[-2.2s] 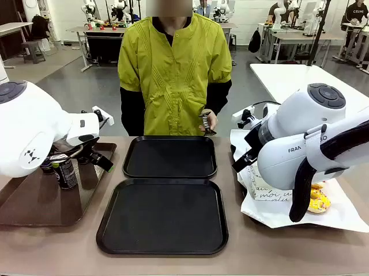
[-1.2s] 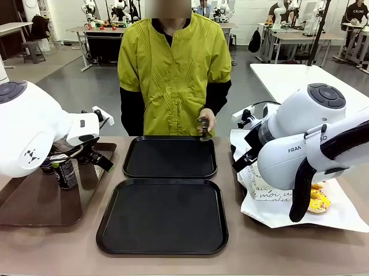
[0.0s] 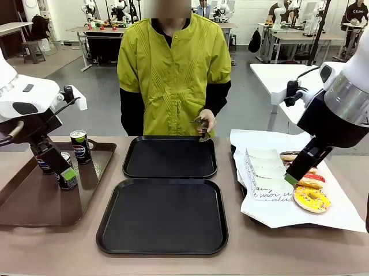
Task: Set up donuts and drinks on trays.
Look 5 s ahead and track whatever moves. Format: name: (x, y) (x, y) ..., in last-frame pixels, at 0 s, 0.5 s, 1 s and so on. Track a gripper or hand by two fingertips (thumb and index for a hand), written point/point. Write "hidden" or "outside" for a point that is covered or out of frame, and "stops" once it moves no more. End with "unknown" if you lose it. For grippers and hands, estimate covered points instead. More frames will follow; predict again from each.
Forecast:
metal tongs: (202, 129) (201, 128) (201, 128) (200, 127) (204, 122) (225, 113) (290, 119) (299, 121) (309, 124) (309, 124) (303, 126)
hand on the left: outside outside outside outside outside outside outside outside (212, 129)/(217, 136) (234, 139)/(236, 146) (250, 146)/(250, 155)
hand on the right: (198, 119)/(208, 131) (197, 119)/(206, 132) (197, 119)/(206, 132) (198, 119)/(206, 132) (203, 116)/(209, 128) (227, 108)/(230, 121) (298, 108)/(306, 116) (305, 111)/(312, 119) (312, 114)/(319, 122) (310, 114)/(318, 121) (305, 112)/(314, 119)
robot's left gripper: (71, 176)/(57, 157) (75, 175)/(61, 160) (35, 128)/(36, 142) (1, 134)/(6, 158) outside outside outside outside (11, 135)/(1, 153) (39, 127)/(8, 133) (56, 149)/(23, 150)
robot's right gripper: (313, 160)/(290, 180) (309, 158)/(286, 167) outside outside outside stops

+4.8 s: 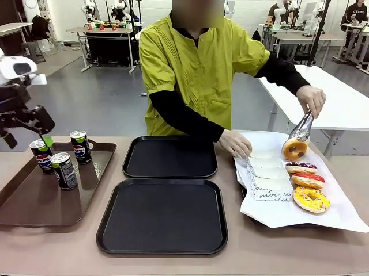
metal tongs: (304, 125) (303, 126) (272, 120) (242, 113) (216, 107) (207, 105) (216, 107) (226, 108) (225, 108) (220, 113) (218, 120)
chocolate glazed donut: (294, 150) (294, 151) (255, 139) (216, 126) (183, 118) (173, 125) (176, 161) (193, 207) (199, 225) stops
white paper box with script: (264, 158) (262, 155) (232, 148) (202, 142) (177, 137) (171, 137) (175, 170) (190, 214) (197, 229) stops
black and green Pepsi can: (64, 171) (64, 171) (64, 171) (64, 171) (64, 171) (64, 171) (64, 171) (64, 171) (51, 165) (34, 157) (32, 157)
hand on the left: (251, 148)/(250, 156) (248, 144)/(251, 155) (219, 137)/(221, 146) (190, 130)/(190, 138) (166, 124)/(164, 132) (159, 124)/(156, 133) (162, 154)/(159, 167) (178, 196)/(173, 213) (178, 174)/(174, 186) (165, 129)/(163, 136) outside
hand on the right: (306, 112)/(315, 118) (304, 113)/(313, 120) (276, 110)/(281, 116) (248, 106)/(249, 113) (225, 103)/(223, 110) (217, 103)/(217, 112) (218, 106)/(217, 115) (221, 109)/(221, 117) (219, 108)/(219, 117) (215, 110)/(211, 120) (217, 113)/(204, 125)
robot's left gripper: (47, 144)/(14, 146) (57, 150)/(25, 152) (56, 149)/(24, 150) (68, 156)/(37, 158) (74, 160)/(44, 161) (76, 163)/(48, 164) (67, 170)/(59, 170) (67, 169)/(62, 169) (66, 164)/(48, 163) (41, 149)/(19, 148) (45, 155)/(23, 153)

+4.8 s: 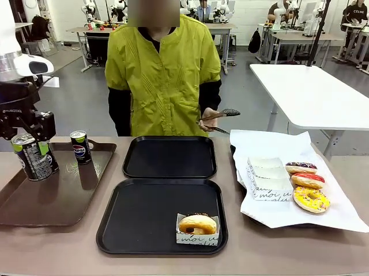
metal tongs: (218, 120) (217, 120) (245, 122) (273, 124) (299, 128) (319, 139) (326, 139) (321, 129) (296, 120) (273, 115) (261, 111)
dark sprinkled donut: (301, 168) (301, 168) (301, 168) (301, 168) (301, 168) (301, 168) (301, 166) (298, 161) (293, 133) (287, 106) (277, 97)
black and green Pepsi can: (32, 157) (33, 158) (74, 169) (116, 179) (148, 189) (147, 196) stops
hand on the left: outside outside outside outside outside outside outside outside outside (179, 124)/(179, 131) (244, 143)/(244, 151)
hand on the right: (217, 113)/(205, 125) (217, 113)/(204, 125) (246, 114)/(240, 125) (275, 115)/(277, 126) (301, 119)/(309, 129) (315, 136)/(323, 147) (322, 137)/(329, 148) (320, 126)/(326, 137) (293, 118)/(306, 126) (274, 113)/(266, 120) (260, 110)/(254, 118)
robot's left gripper: (44, 153)/(21, 152) (45, 155)/(23, 153) (81, 153)/(63, 147) (152, 172)/(138, 164) (158, 192)/(144, 183) (156, 201)/(141, 192) (159, 192)/(138, 178) (147, 180)/(118, 169) (147, 182)/(118, 171) (133, 166)/(102, 160) (49, 148)/(13, 151)

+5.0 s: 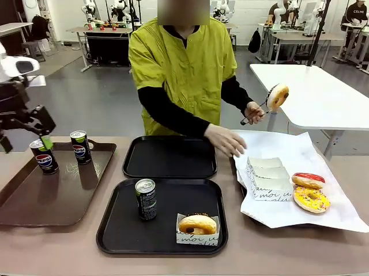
metal tongs: (261, 111) (260, 109) (259, 108) (247, 106) (229, 106) (203, 107) (191, 112) (202, 101) (235, 103) (232, 102) (227, 102)
dark sprinkled donut: (277, 97) (276, 95) (275, 93) (255, 90) (225, 94) (179, 106) (160, 119) (158, 121) (180, 136) (189, 147) (197, 156)
white paper box with script: (266, 167) (265, 166) (264, 165) (204, 139) (167, 124) (162, 126) (160, 128) (159, 130) (180, 144) (188, 154) (195, 162)
black and green Pepsi can: (44, 156) (44, 156) (44, 156) (44, 156) (44, 156) (44, 156) (44, 156) (44, 156) (45, 157) (34, 150) (20, 145)
hand on the left: (244, 143)/(244, 151) (249, 153)/(247, 160) (253, 163)/(250, 170) (192, 132)/(193, 141) (154, 114)/(156, 123) (150, 113)/(151, 123) (150, 113)/(149, 122) (148, 117)/(147, 125) (167, 135)/(167, 143) (161, 127)/(160, 133) (156, 121)/(154, 125)
hand on the right: (260, 110)/(254, 118) (260, 109)/(254, 116) (261, 108)/(254, 114) (245, 107)/(243, 115) (227, 106)/(227, 114) (206, 105)/(203, 112) (195, 106)/(191, 114) (209, 101)/(209, 111) (227, 103)/(231, 110) (224, 101)/(228, 108) (219, 99)/(223, 108)
robot's left gripper: (49, 148)/(13, 151) (48, 152)/(13, 154) (47, 150)/(12, 153) (39, 144)/(5, 147) (49, 137)/(19, 141) (53, 141)/(24, 145) (57, 147)/(29, 151) (55, 152)/(36, 155) (52, 154)/(38, 155) (52, 151)/(35, 153) (30, 141)/(8, 141)

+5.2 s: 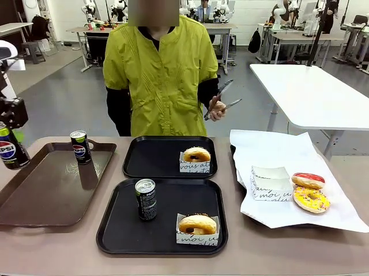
metal tongs: (222, 102) (221, 106) (240, 108) (252, 113) (273, 120) (319, 136) (334, 153) (324, 144) (296, 129) (268, 115) (236, 104)
red glazed donut: (308, 181) (308, 181) (308, 181) (308, 181) (308, 181) (308, 181) (308, 179) (298, 170) (271, 145) (244, 120) (211, 101)
white paper box with script: (269, 178) (269, 178) (269, 178) (269, 178) (269, 178) (269, 178) (269, 178) (264, 174) (235, 157) (207, 141) (180, 126)
black and green Pepsi can: (9, 146) (6, 151) (48, 133) (88, 131) (67, 142) (16, 155) (24, 151) (30, 150) (59, 145) (88, 139) (91, 142)
hand on the left: outside outside outside (166, 123)/(165, 129) (209, 140)/(212, 148) (230, 152)/(233, 160) (253, 163)/(248, 169) (250, 165)/(246, 170) (221, 147)/(219, 154) (193, 129)/(193, 137) (166, 114)/(168, 123)
hand on the right: (214, 101)/(217, 109) (212, 104)/(216, 112) (231, 104)/(239, 113) (242, 108)/(248, 115) (263, 113)/(272, 121) (316, 129)/(331, 141) (334, 148)/(339, 161) (321, 143)/(324, 154) (295, 128)/(298, 139) (270, 113)/(272, 124) (240, 101)/(240, 111)
robot's left gripper: (20, 140)/outside (16, 145)/outside (54, 131)/(34, 131) (109, 125)/(93, 124) (75, 135)/(59, 135) (23, 148)/(5, 149) (31, 146)/(14, 146) (31, 145)/(14, 146) (44, 146)/(27, 146) (97, 126)/(81, 124) (107, 139)/(92, 136)

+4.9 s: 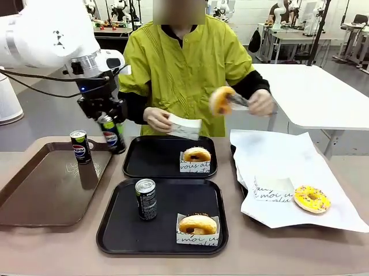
metal tongs: (245, 103) (198, 104) (191, 106) (216, 99) (229, 97) (230, 98) (221, 98) (210, 97) (209, 96) (222, 102) (265, 123)
red glazed donut: (222, 101) (165, 103) (163, 111) (165, 122) (184, 162) (198, 188) stops
white paper box with script: (184, 127) (164, 123) (164, 120) (167, 133) (187, 171) (198, 195) stops
black and green Pepsi can: (112, 135) (7, 172) (9, 173) (9, 173) (31, 158) (53, 146) (75, 139) (107, 135) (129, 137) (130, 138) (140, 148)
hand on the left: (170, 115)/(172, 124) (150, 112)/(152, 120) (150, 110)/(152, 117) (152, 121)/(154, 131) (171, 157)/(173, 170) (176, 168)/(176, 180) outside outside outside outside outside
hand on the right: (250, 102)/(251, 112) (202, 100)/(196, 107) (195, 101)/(189, 109) (212, 99)/(215, 107) (222, 99)/(229, 106) (223, 99)/(229, 107) (213, 99)/(219, 107) (203, 98)/(209, 106) (203, 97)/(209, 104) (217, 100)/(219, 109) (261, 120)/(267, 129)
robot's left gripper: (120, 132)/(105, 130) (14, 163)/(0, 158) (14, 164)/(1, 159) (14, 164)/(1, 159) (28, 159)/(14, 154) (66, 140)/(52, 136) (69, 140)/(55, 135) (123, 134)/(110, 130) (137, 136)/(124, 133) (138, 137)/(125, 134) (148, 147)/(134, 143)

